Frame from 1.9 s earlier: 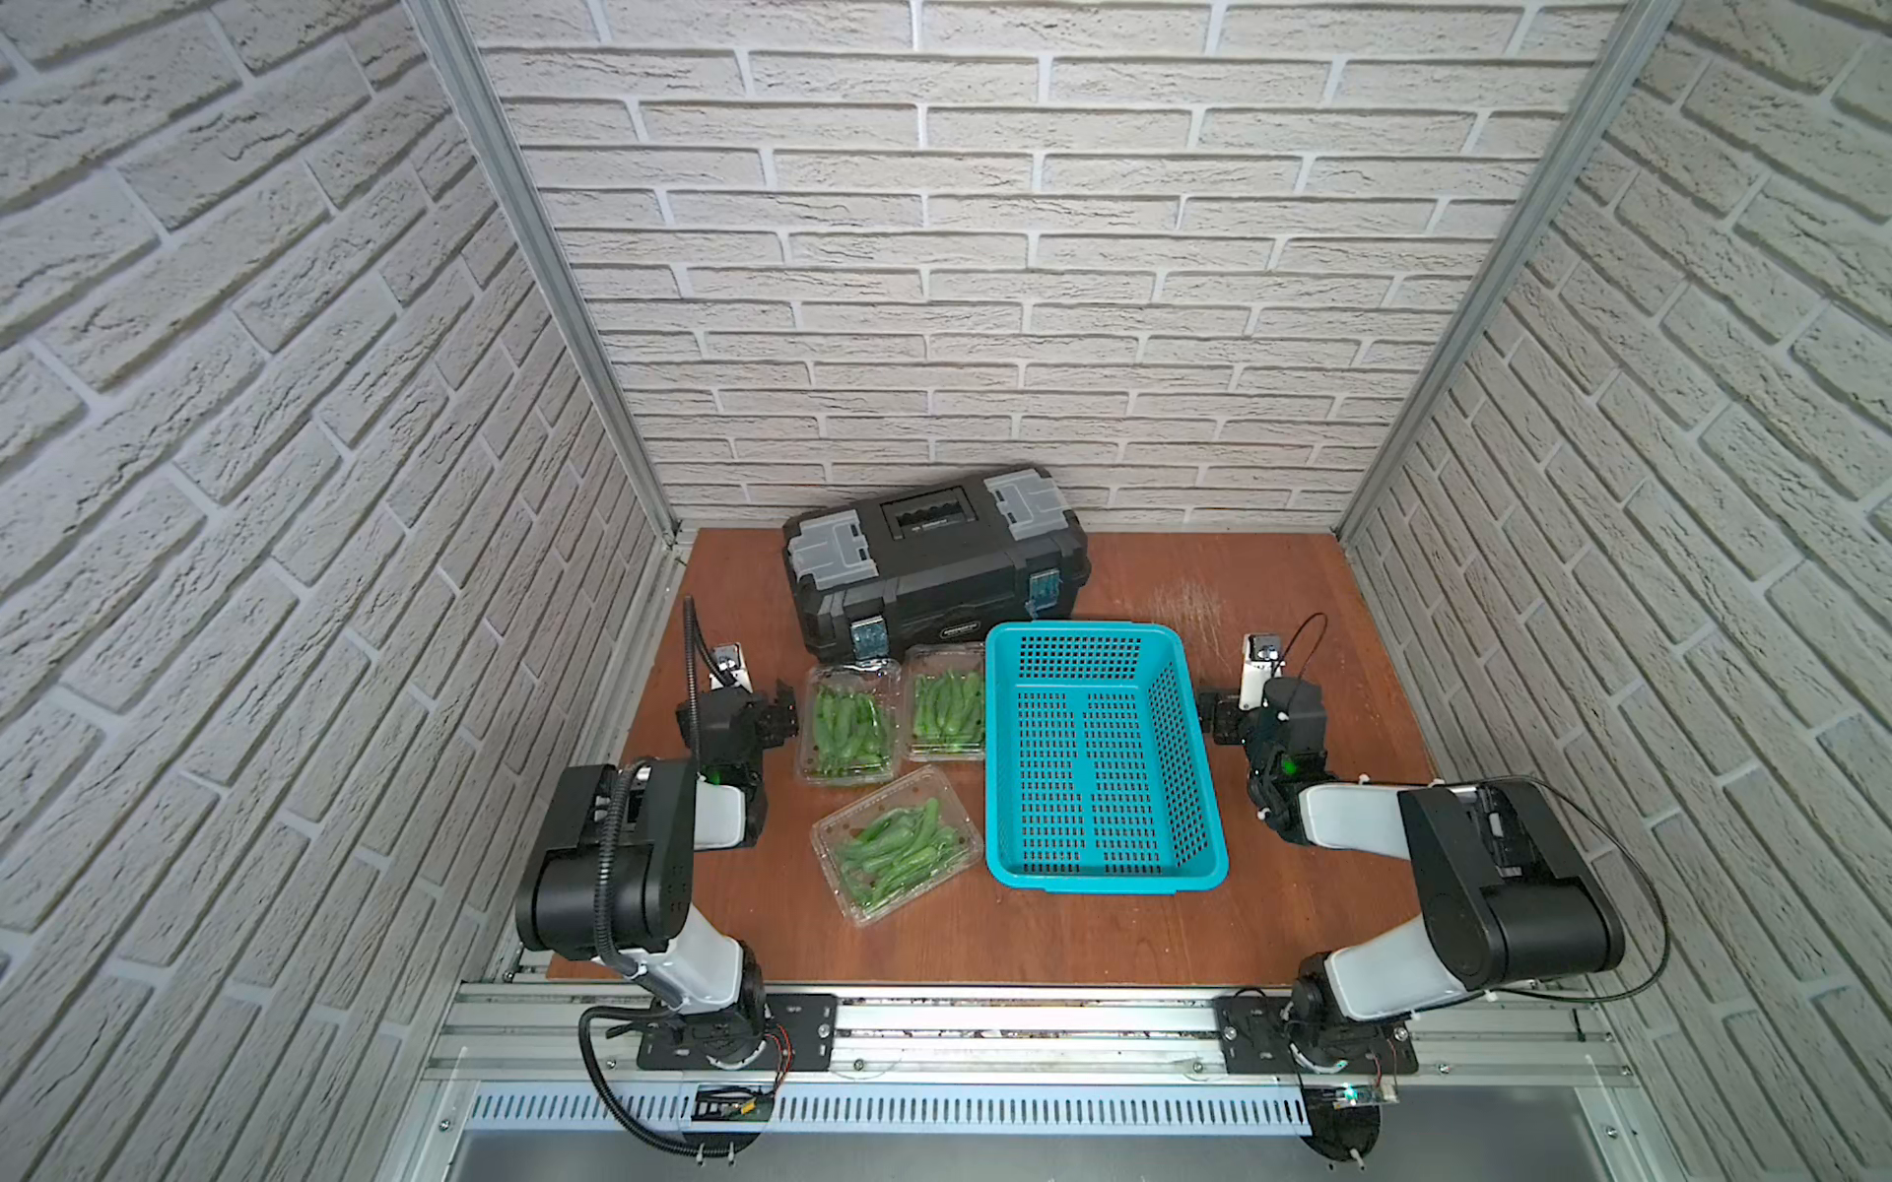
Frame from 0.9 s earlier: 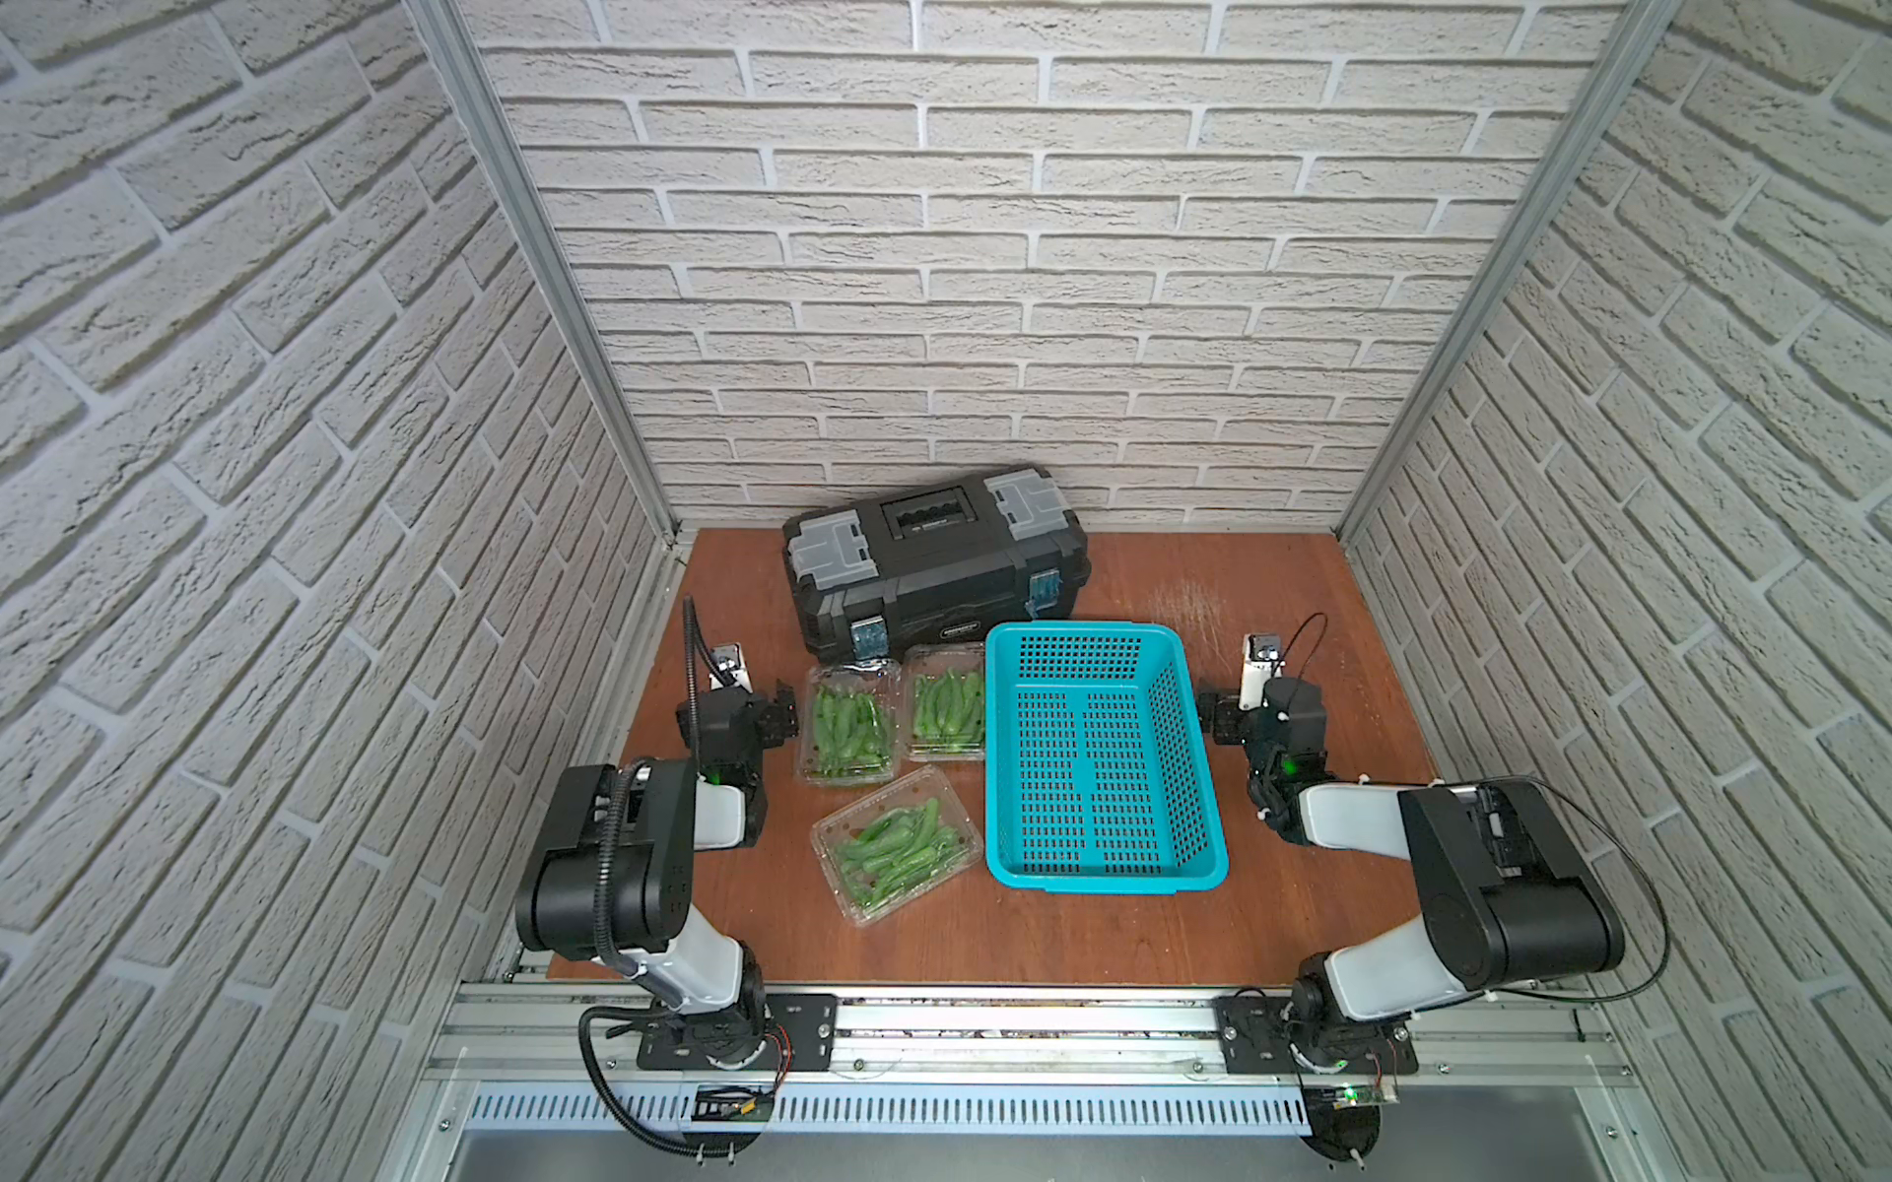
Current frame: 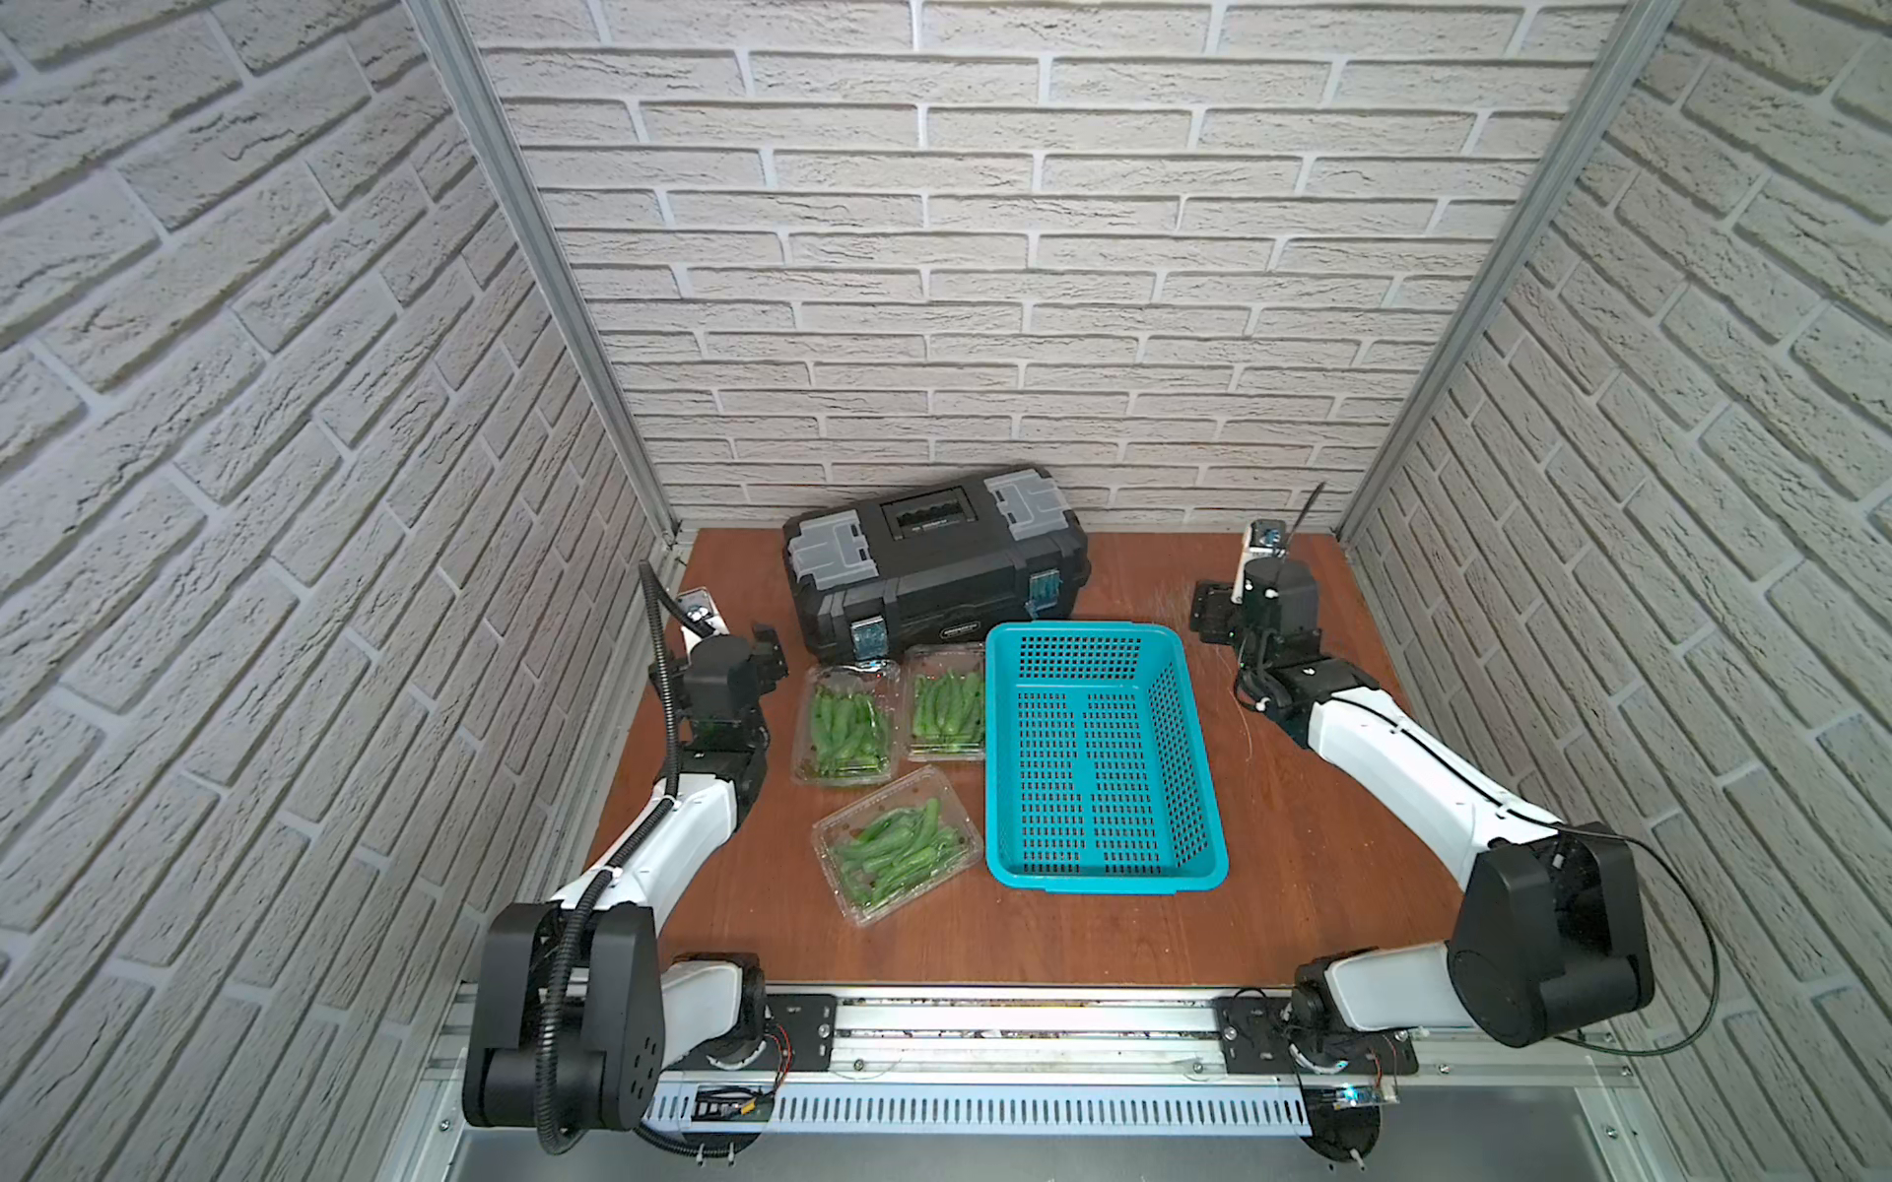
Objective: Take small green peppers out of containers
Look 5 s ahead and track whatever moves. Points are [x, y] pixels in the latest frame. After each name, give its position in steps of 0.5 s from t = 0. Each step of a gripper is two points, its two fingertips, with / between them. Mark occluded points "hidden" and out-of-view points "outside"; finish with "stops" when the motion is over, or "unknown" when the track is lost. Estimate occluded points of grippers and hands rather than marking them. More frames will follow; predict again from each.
teal plastic basket: [1100, 754] [1100, 754] [1100, 754] [1100, 748] [1100, 733] [1109, 718] [1144, 724] stops
left gripper: [775, 632]/[783, 668] [838, 621]/[844, 656] [902, 609]/[905, 644] [922, 594]/[924, 634] [928, 609]/[928, 653] [996, 653]/[990, 691] [1020, 653]/[1011, 694] [1026, 657]/[1014, 697] [1027, 657]/[1016, 696] [1023, 649]/[1013, 688] [1020, 641]/[1011, 680]
right gripper: [1197, 588]/[1191, 626] [1135, 618]/[1134, 659] [1073, 647]/[1076, 691] [1066, 656]/[1067, 697] [1091, 621]/[1088, 659] [1120, 609]/[1117, 644] [1168, 641]/[1162, 677] [1120, 629]/[1117, 668] [1079, 638]/[1080, 678] [1064, 651]/[1066, 691] [1049, 665]/[1053, 703]

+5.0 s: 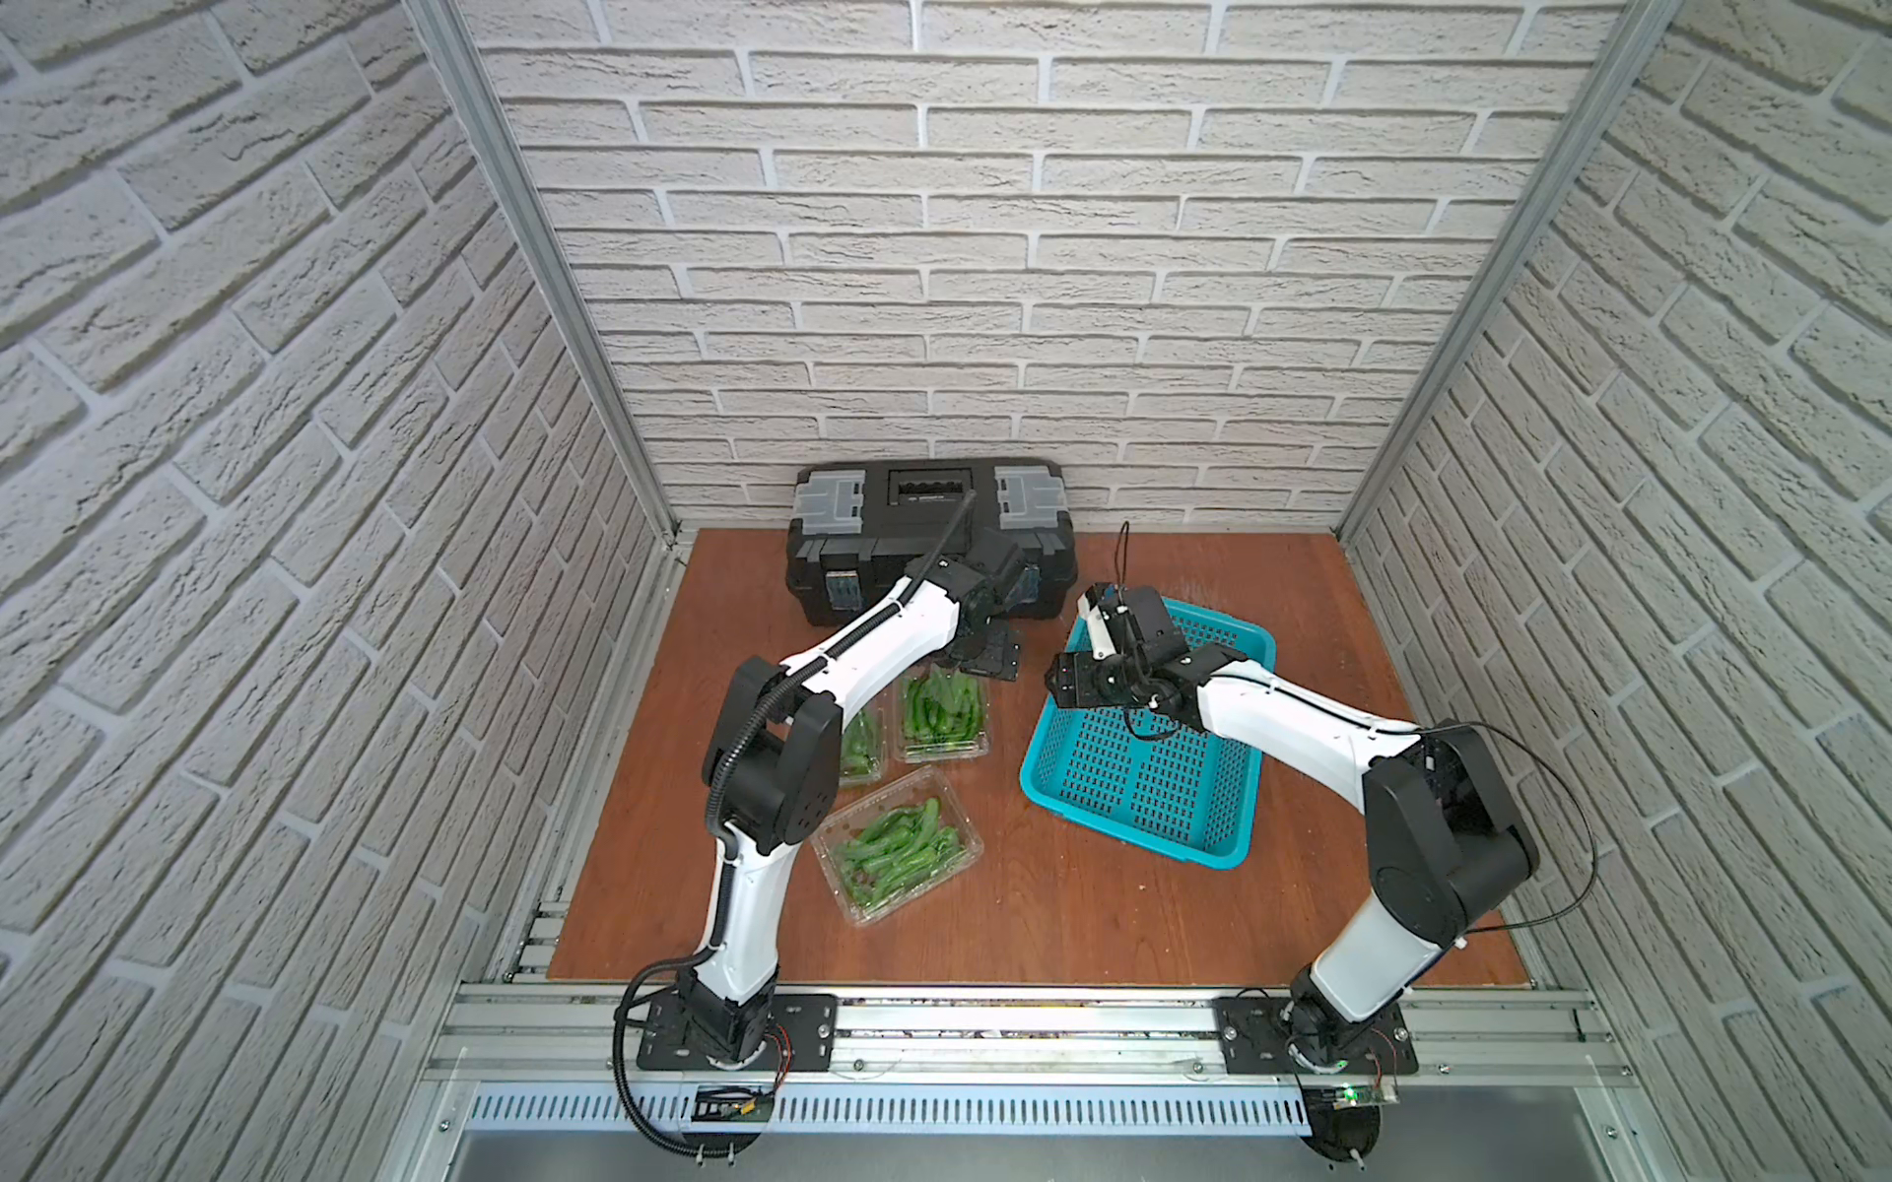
teal plastic basket: [1150, 727] [1150, 727] [1150, 727] [1150, 727] [1150, 727] [1191, 727] [1240, 729] stops
left gripper: [1020, 641]/[1011, 680] [1015, 651]/[1004, 689] [1010, 655]/[998, 693] [1009, 653]/[996, 691] [1015, 650]/[1002, 688] [1022, 642]/[1011, 681] [1013, 641]/[1002, 680] [950, 625]/[945, 661] [932, 623]/[931, 660] [935, 624]/[933, 660] [963, 610]/[960, 648]
right gripper: [1049, 665]/[1053, 703] [1049, 665]/[1053, 703] [1051, 666]/[1054, 705] [1051, 669]/[1054, 707] [1045, 673]/[1048, 712] [1079, 667]/[1080, 705] [1105, 652]/[1105, 693] [1030, 643]/[1039, 673] [970, 649]/[981, 674] [941, 655]/[953, 677] [961, 671]/[971, 692]

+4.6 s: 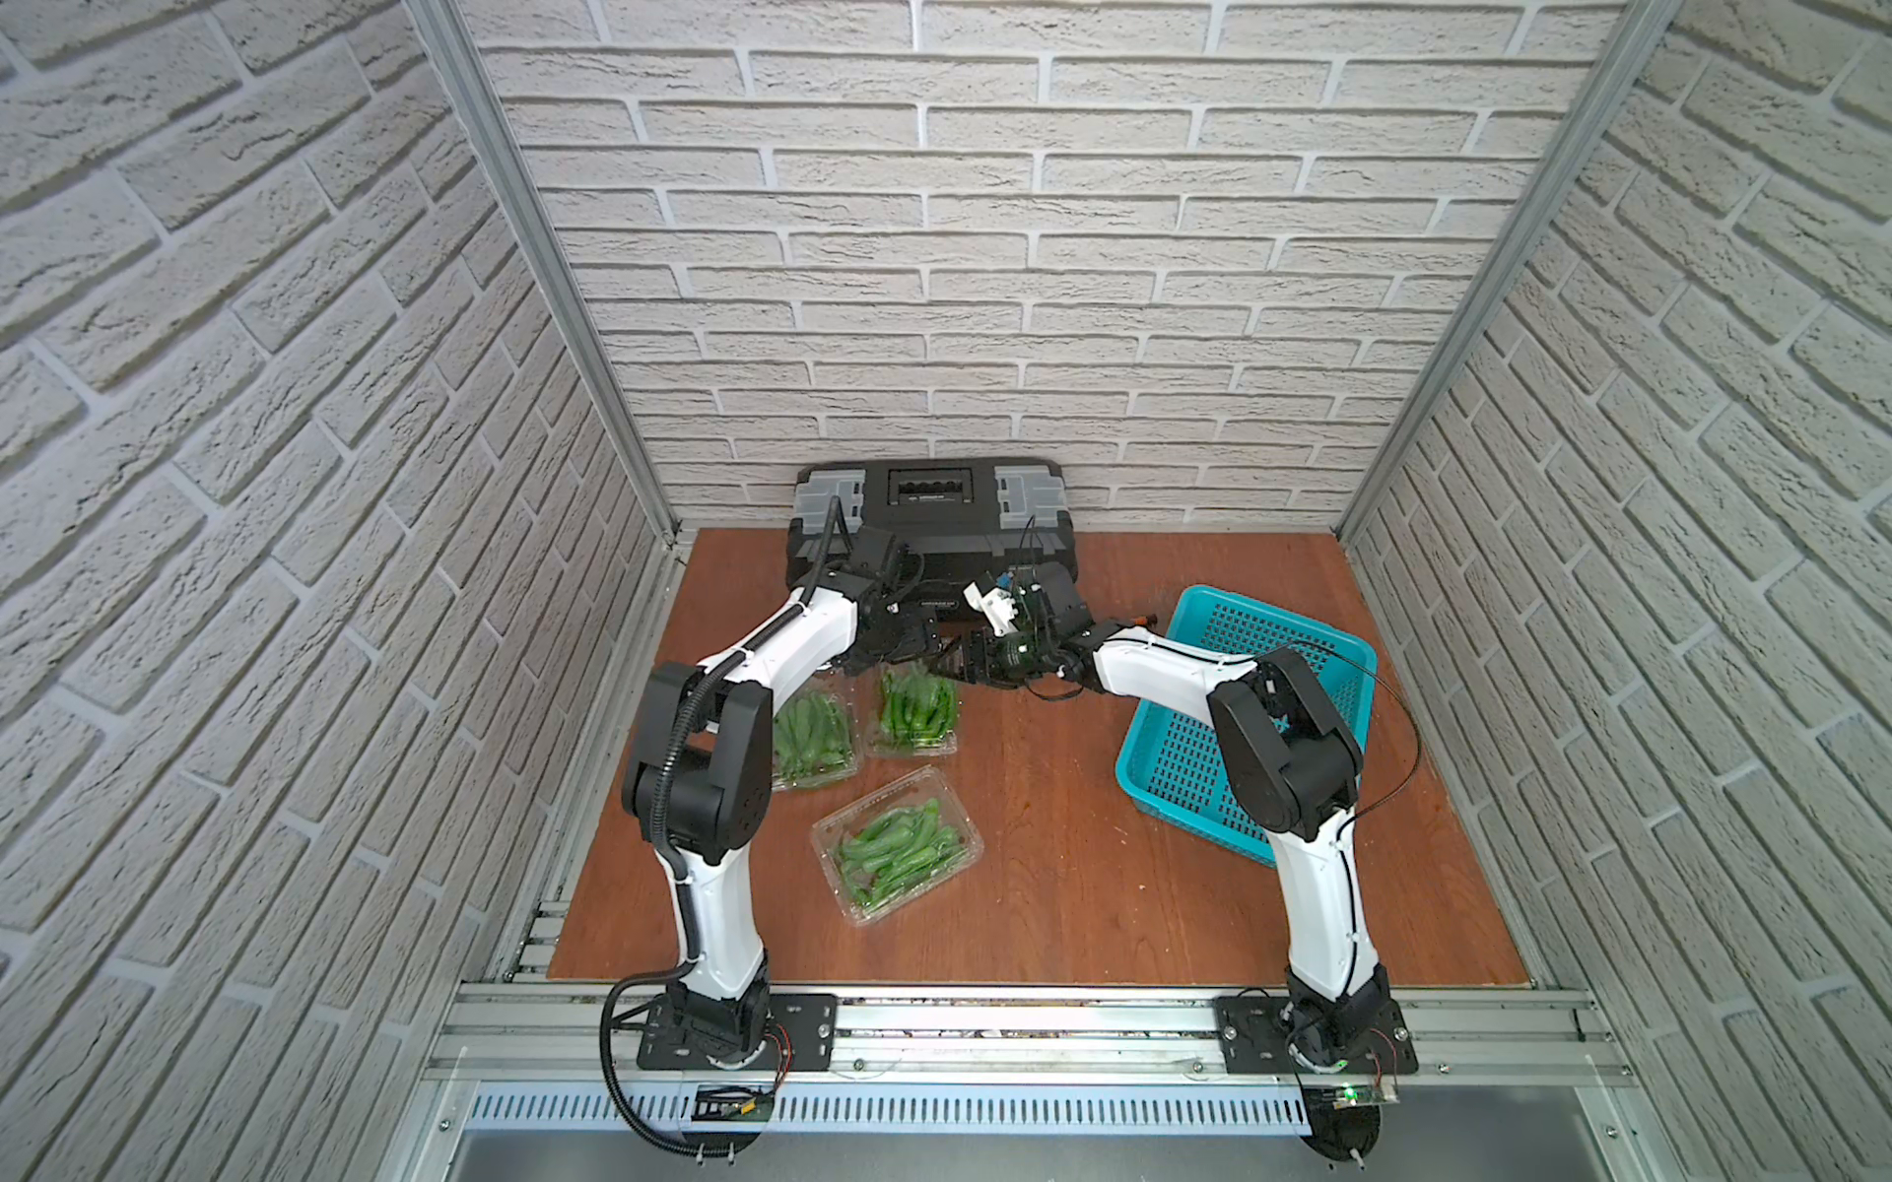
left gripper: [937, 624]/[934, 659] [973, 606]/[970, 644] [993, 648]/[980, 682] [1007, 681]/[986, 709] [1005, 682]/[985, 709] [1008, 677]/[987, 706] [1008, 677]/[987, 706] [1007, 677]/[986, 705] [1006, 673]/[987, 700] [1004, 658]/[989, 686] [1002, 640]/[987, 669]
right gripper: [937, 656]/[949, 677] [970, 677]/[979, 697] [1002, 658]/[1013, 679] [1026, 647]/[1038, 667] [1026, 650]/[1038, 671] [1029, 653]/[1041, 674] [1029, 657]/[1041, 677] [1029, 659]/[1041, 680] [1022, 660]/[1033, 681] [1001, 663]/[1013, 684] [978, 679]/[990, 697]

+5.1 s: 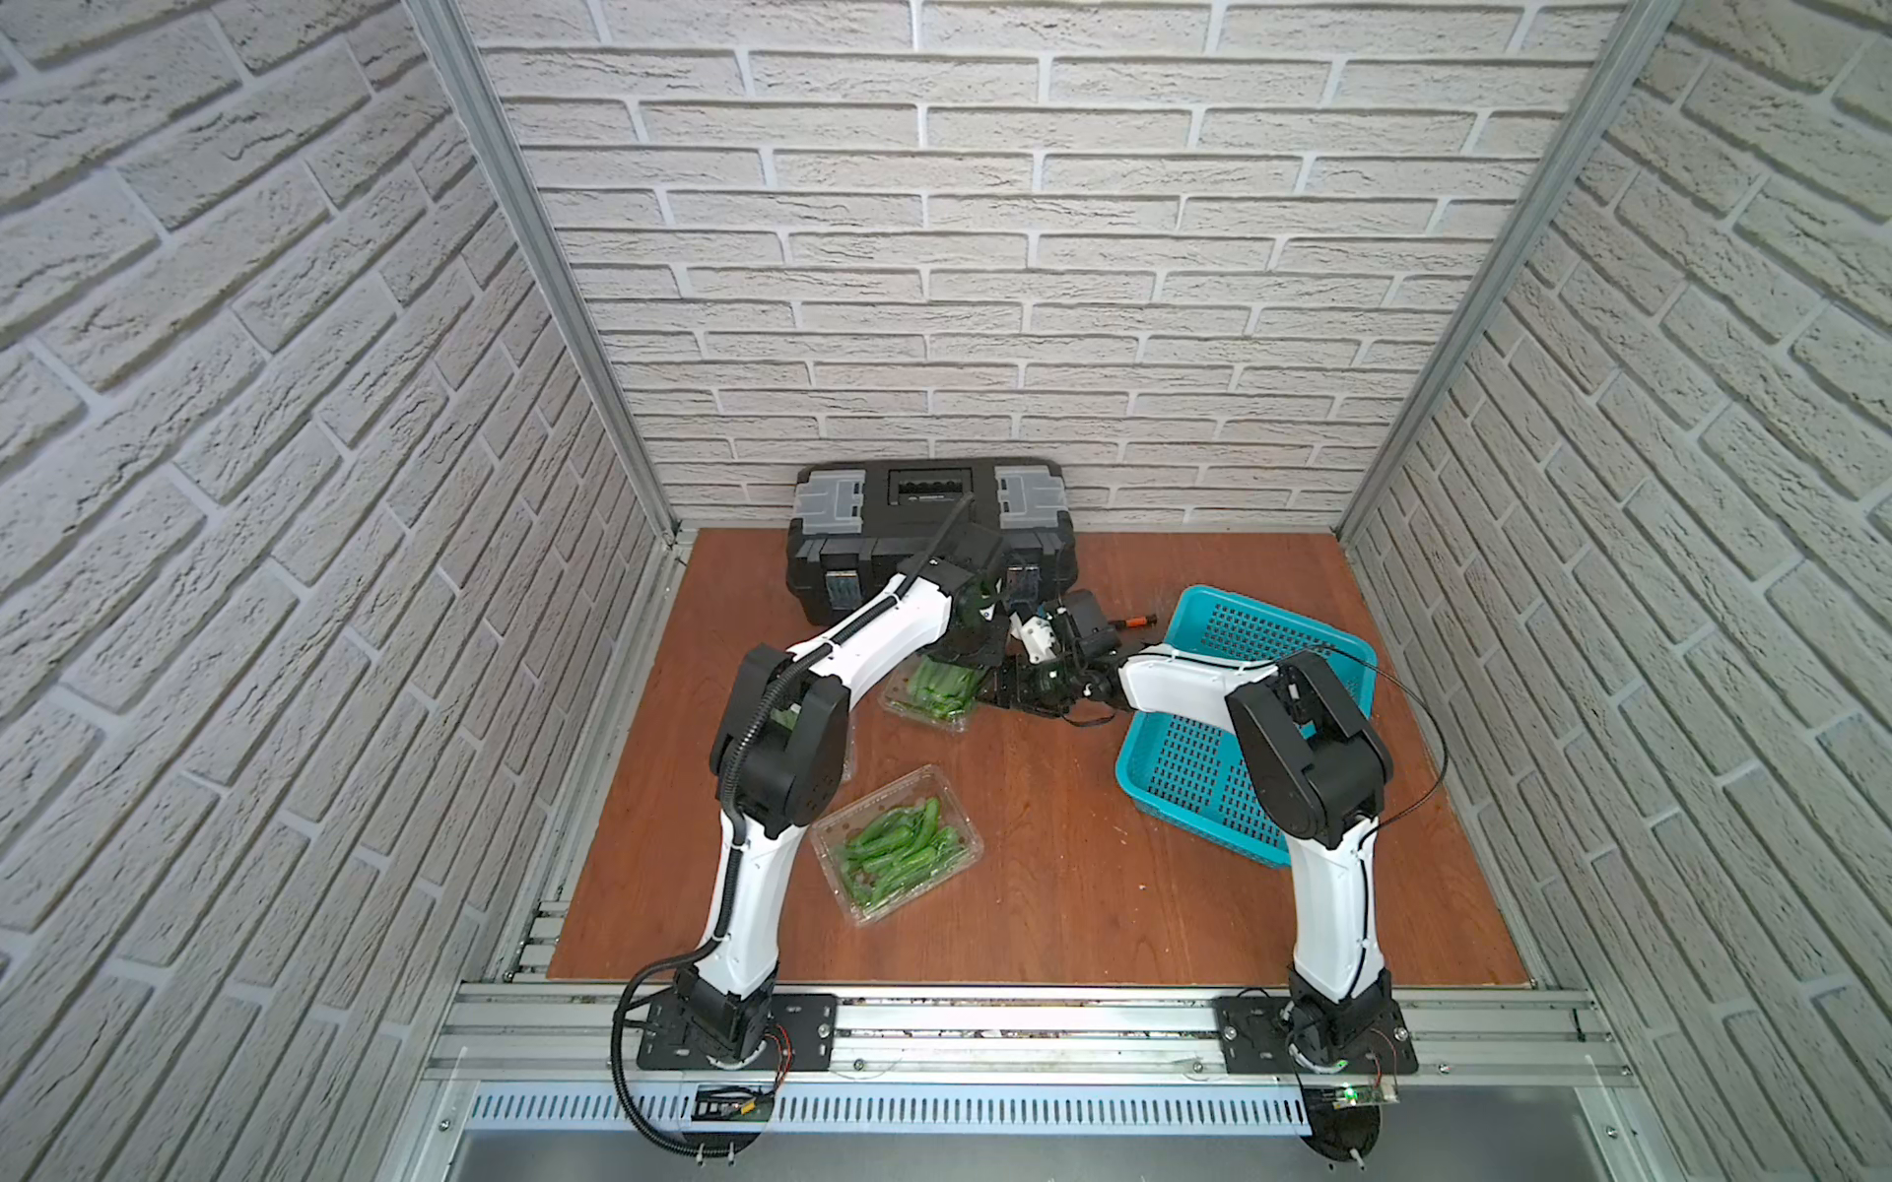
clear clamshell container of peppers: [940, 686] [949, 690] [973, 686] [1002, 683] stops
small green pepper: [940, 686] [949, 690] [973, 685] [1002, 680] [1002, 683] [1002, 685] [1002, 686] [1005, 686] [1008, 682] [1008, 673] [1015, 666]
small green pepper: [955, 689] [963, 689] [988, 684] [1017, 677] [1017, 680] [1017, 682] [1017, 683] [1015, 660] [1013, 638] [1016, 668] [1024, 678]
small green pepper: [946, 691] [954, 696] [979, 692] [1008, 689] stops
small green pepper: [931, 686] [940, 692] [966, 689] [996, 686] stops
left gripper: [1002, 638]/[987, 668] [977, 628]/[971, 657] [957, 605]/[960, 635] [953, 598]/[959, 625] [945, 606]/[952, 634] [936, 613]/[944, 642] [939, 618]/[946, 648] stops
right gripper: [976, 683]/[987, 700] [995, 670]/[996, 694] [1022, 665]/[1021, 696] [1044, 659]/[1044, 694] [1029, 662]/[1033, 691] [1014, 664]/[1022, 689] [1009, 670]/[1018, 694] [1012, 657]/[1019, 681] [1014, 638]/[1021, 662] [1007, 653]/[1015, 677] [1023, 658]/[1030, 684]

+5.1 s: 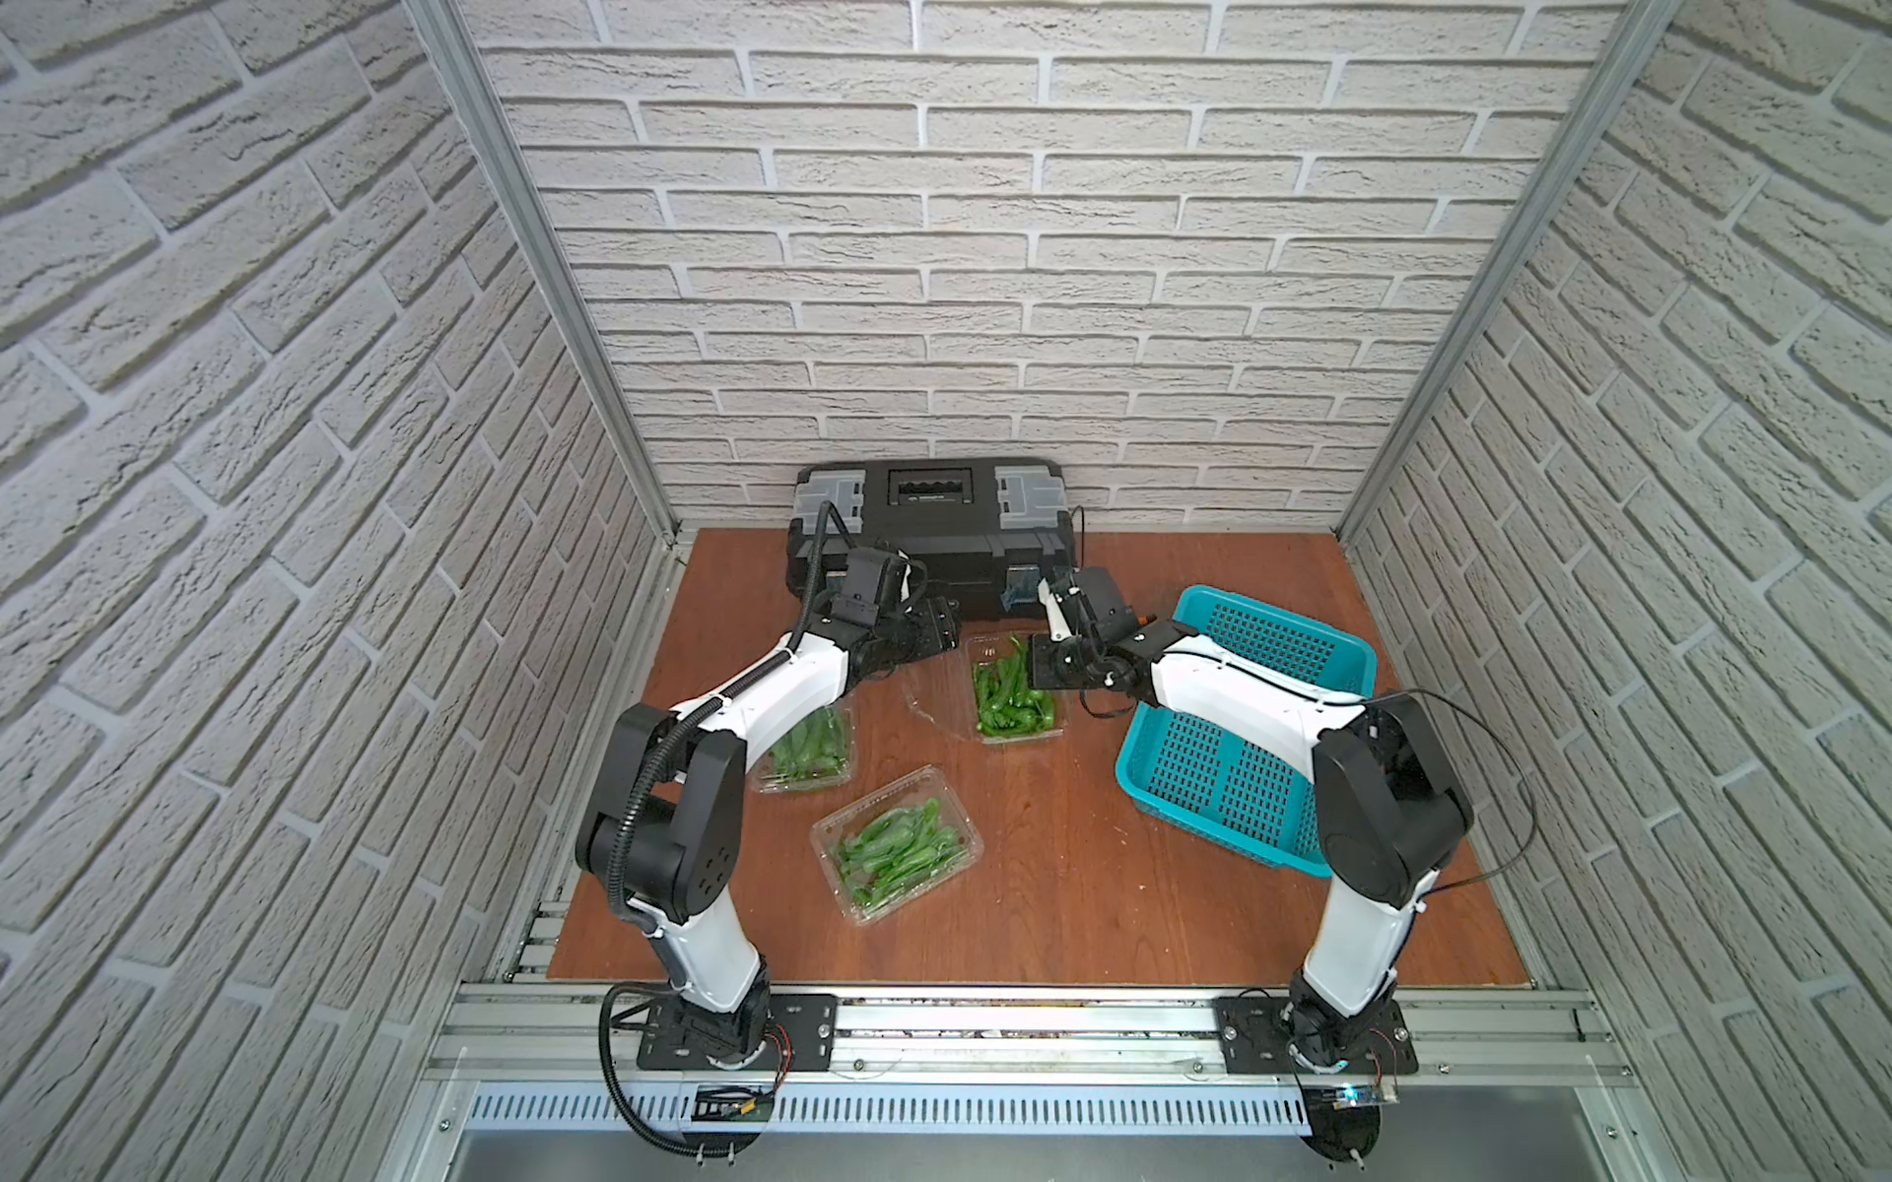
small green pepper: [1017, 665] [1121, 605] [1161, 634] [1169, 706] [1174, 745] stops
small green pepper: [1026, 680] [1112, 655] [1161, 683] [1190, 737] [1206, 765] stops
small green pepper: [1020, 694] [1020, 694] [1020, 694] [1020, 694] [1020, 694] [1020, 694] [1020, 694] [1018, 694] [1014, 680] [1012, 635] [1058, 591]
right gripper: [1029, 659]/[1035, 686] [1117, 619]/[1112, 650] [1109, 620]/[1105, 651] [1053, 642]/[1055, 670] [1018, 656]/[1025, 681] [1007, 661]/[1018, 685] [1003, 665]/[1015, 689] [999, 676]/[1012, 700] [1002, 675]/[1015, 698] [1012, 645]/[1018, 669] [1075, 631]/[1077, 659]

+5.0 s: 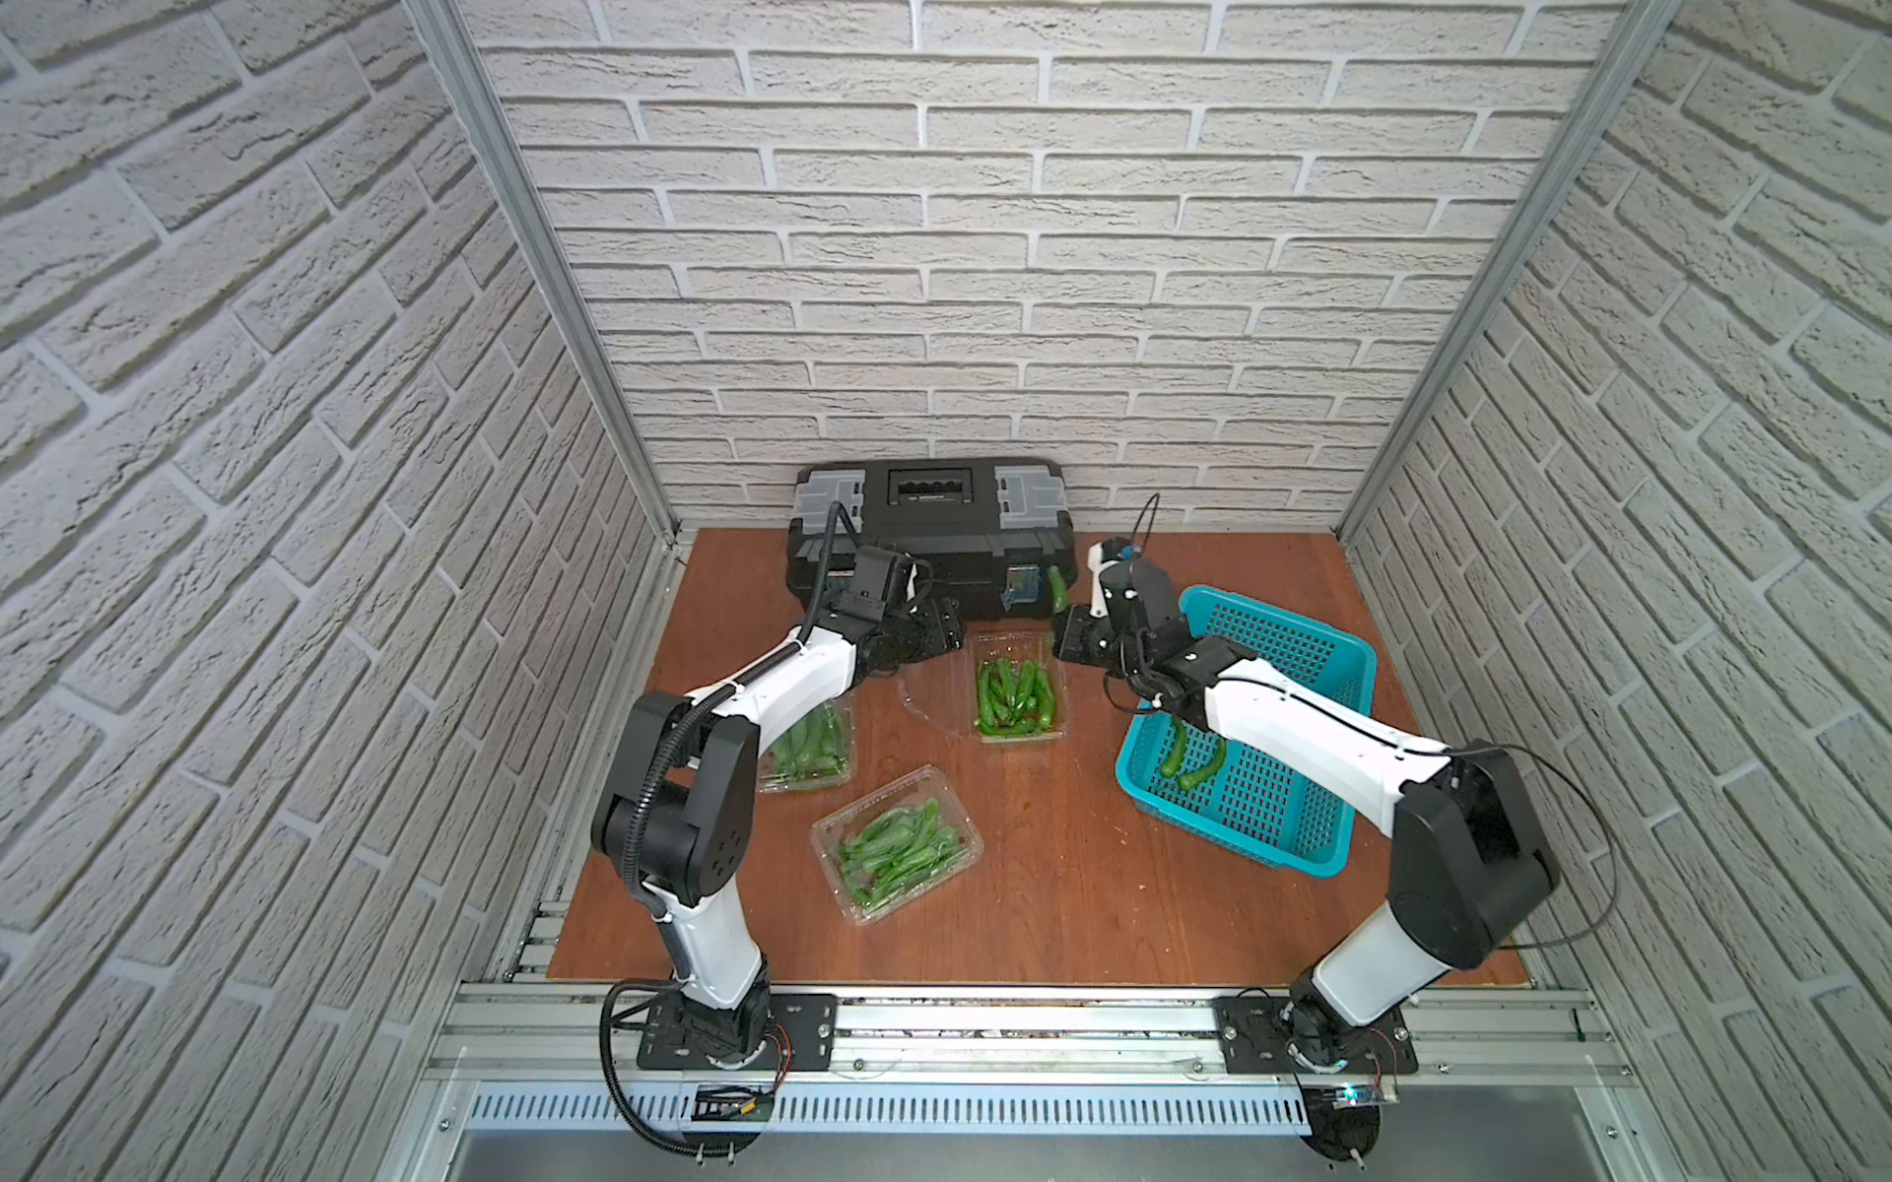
small green pepper: [1008, 694] [1012, 694] [1014, 694] [1014, 694] [1021, 690] [1025, 641] [1064, 646] [1135, 706] [1191, 754] stops
right gripper: [1061, 621]/[1061, 650] [1141, 694]/[1156, 714] [1045, 650]/[1052, 676] [1021, 663]/[1032, 689] [1018, 675]/[1029, 697] [1023, 643]/[1029, 666] [1056, 644]/[1063, 666] [1113, 682]/[1128, 702] [1147, 710]/[1167, 728] [1091, 697]/[1107, 718] [1034, 685]/[1047, 707]

